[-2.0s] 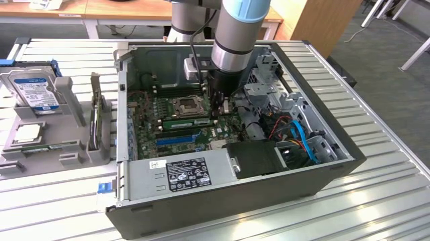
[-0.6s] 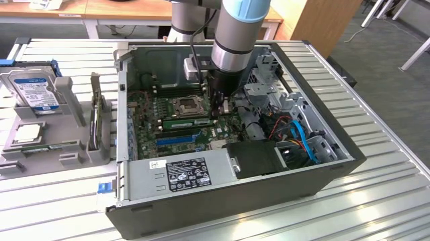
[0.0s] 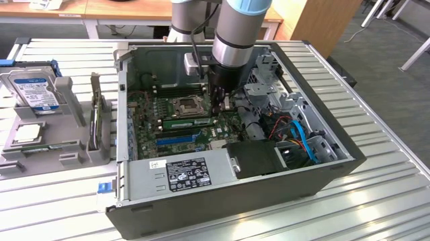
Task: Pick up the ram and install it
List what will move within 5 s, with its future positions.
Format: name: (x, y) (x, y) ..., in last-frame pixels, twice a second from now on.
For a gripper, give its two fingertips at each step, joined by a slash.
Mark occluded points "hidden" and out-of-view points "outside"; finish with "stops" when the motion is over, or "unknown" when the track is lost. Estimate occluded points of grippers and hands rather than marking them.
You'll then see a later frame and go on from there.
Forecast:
black robot gripper: (216, 116)/(215, 113) (216, 114)/(215, 111) (215, 112)/(215, 110) (213, 112)/(213, 109) (212, 112)/(211, 109) (210, 111)/(209, 109) (206, 112)/(205, 109) (200, 112)/(199, 110) (195, 113)/(194, 110) (190, 113)/(189, 111) (185, 114)/(184, 112)

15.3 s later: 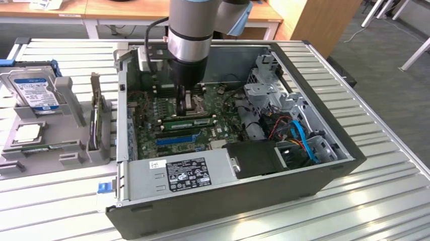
black robot gripper: (181, 116)/(181, 113) (181, 112)/(181, 110) (182, 108)/(181, 106) (182, 104)/(181, 102) (182, 101)/(182, 98) (183, 98)/(182, 95) (183, 96)/(182, 94) (183, 95)/(183, 92) (184, 94)/(183, 91) (184, 92)/(183, 90) (187, 92)/(186, 90)

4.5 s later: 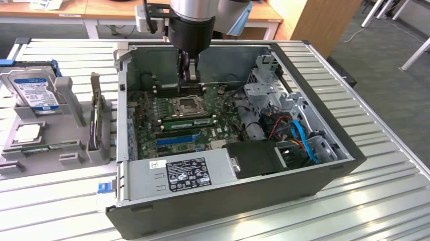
black robot gripper: (184, 92)/(183, 90) (187, 92)/(186, 90) (190, 92)/(190, 89) (194, 92)/(193, 89) (197, 92)/(196, 89) stops

